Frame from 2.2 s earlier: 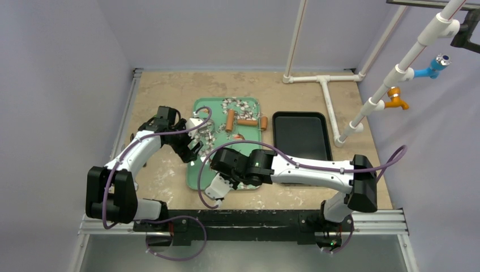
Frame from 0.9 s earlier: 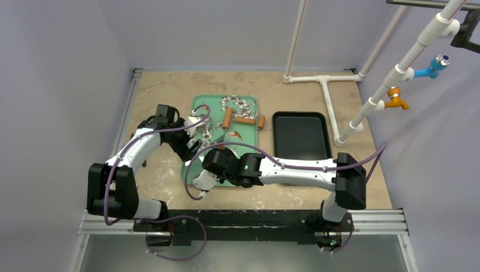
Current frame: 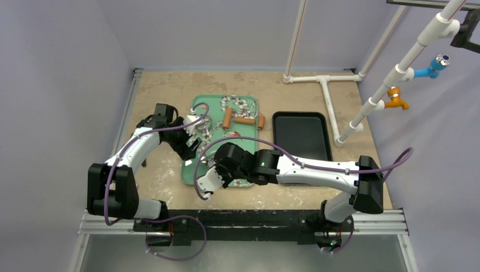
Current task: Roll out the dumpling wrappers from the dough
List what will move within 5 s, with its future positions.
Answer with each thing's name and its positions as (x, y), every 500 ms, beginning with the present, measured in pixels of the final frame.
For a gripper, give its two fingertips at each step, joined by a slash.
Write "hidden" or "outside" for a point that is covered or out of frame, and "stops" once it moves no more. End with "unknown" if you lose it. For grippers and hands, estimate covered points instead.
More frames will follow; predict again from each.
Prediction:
orange-handled metal scraper: (232, 143) (232, 144) (232, 144) (233, 144) (233, 144) (233, 144) (233, 145) (234, 149) (235, 150) (239, 148) (244, 143)
right gripper: (227, 151)/(233, 151) (227, 150)/(233, 150) (228, 150)/(234, 150) (231, 150)/(236, 149) (233, 151)/(238, 148) (233, 151)/(239, 148) (235, 151)/(240, 148) (241, 153)/(246, 148) (246, 155)/(249, 149) (250, 153)/(253, 148) (255, 149)/(258, 143)

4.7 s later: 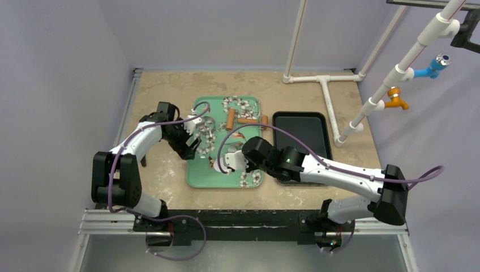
orange-handled metal scraper: (241, 147) (246, 138) hidden hidden hidden hidden hidden hidden hidden hidden hidden

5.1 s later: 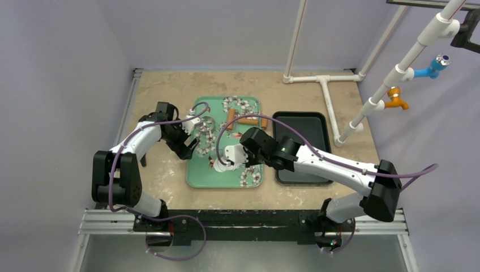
orange-handled metal scraper: hidden hidden hidden hidden (233, 156) (240, 169) (236, 171) (235, 170) (231, 166) stops
right gripper: (251, 149)/(254, 143) (258, 152)/(261, 146) (264, 155)/(267, 149) (262, 158)/(264, 152) (255, 164)/(257, 158) (261, 178)/(263, 172) (255, 180)/(257, 174) (254, 178)/(256, 172) (249, 175)/(251, 169) stops

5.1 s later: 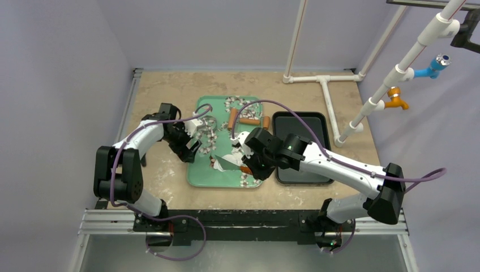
orange-handled metal scraper: (233, 166) (234, 167) (227, 164) (227, 161) (230, 165) (230, 168) (223, 160) (214, 149) (216, 152) (214, 149) (212, 148)
left gripper: (185, 162)/(193, 159) (185, 162)/(193, 159) (185, 162)/(193, 159) (185, 162)/(193, 159) (185, 162)/(193, 159) (185, 162)/(193, 159) (191, 162)/(199, 145) (203, 161)/(210, 124) (209, 159)/(215, 129) (210, 156)/(216, 132) (214, 153)/(216, 142)
right gripper: (251, 174)/(253, 168) (252, 176)/(254, 170) (245, 174)/(248, 168) (246, 172)/(249, 166) (249, 176)/(252, 170) (249, 178)/(251, 172) (240, 171)/(243, 164) (229, 160)/(232, 154) (229, 159)/(231, 153) (229, 155)/(231, 148) (231, 153)/(234, 142)

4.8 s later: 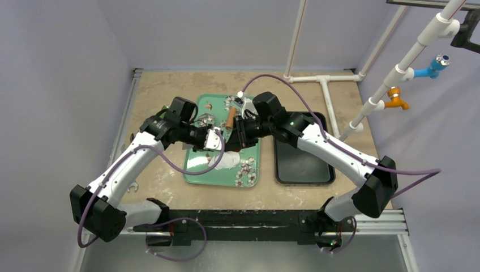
orange-handled metal scraper: (212, 147) (212, 151) (212, 153) (211, 153) (211, 152) (212, 152) (214, 152) (217, 152) (221, 153) stops
left gripper: (212, 151)/(215, 141) (216, 156)/(218, 146) (218, 159)/(220, 149) (219, 159)/(220, 148) (219, 158)/(220, 148) (211, 159)/(213, 149) (197, 160)/(202, 152) (184, 162)/(191, 155) stops
right gripper: (229, 151)/(231, 144) (235, 156)/(239, 138) (230, 160)/(234, 138) (225, 158)/(228, 142) (226, 155)/(228, 145) stops

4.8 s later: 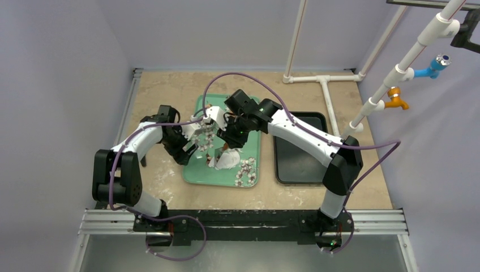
orange-handled metal scraper: (221, 152) (221, 151) (221, 151) (216, 151) (214, 151) (209, 152) (206, 153) (210, 155) (203, 150) (196, 146) (199, 151)
left gripper: (183, 165)/(191, 158) (183, 165)/(191, 158) (183, 165)/(191, 158) (182, 166)/(189, 160) (180, 160)/(187, 157) (175, 157)/(182, 155) (174, 157)/(180, 155) (174, 157)/(180, 155) (175, 153)/(182, 151) stops
right gripper: (224, 144)/(229, 147) (224, 144)/(229, 147) (224, 144)/(229, 147) (222, 144)/(227, 148) (221, 144)/(226, 149) (219, 144)/(223, 149) (215, 145)/(219, 150) (217, 147)/(222, 152) (212, 143)/(216, 148) (206, 139)/(209, 145) (209, 144)/(212, 149)

